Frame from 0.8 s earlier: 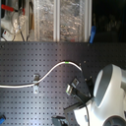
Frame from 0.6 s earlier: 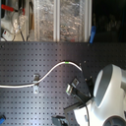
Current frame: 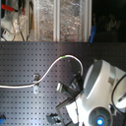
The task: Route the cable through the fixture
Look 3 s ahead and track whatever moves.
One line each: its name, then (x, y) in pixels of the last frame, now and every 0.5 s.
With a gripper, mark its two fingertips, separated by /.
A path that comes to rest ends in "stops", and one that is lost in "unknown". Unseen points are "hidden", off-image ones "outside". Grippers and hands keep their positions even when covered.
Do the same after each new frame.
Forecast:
white cable with green mark: (68, 56) (68, 55) (67, 52) (65, 48) (64, 46) (63, 45) (63, 44)
robot's right gripper: (81, 91)/(82, 90) (78, 90)/(79, 89) (72, 85)/(73, 84) (69, 82)/(70, 81) (68, 80)/(68, 79) (65, 79)/(66, 78) (64, 77)/(65, 76)

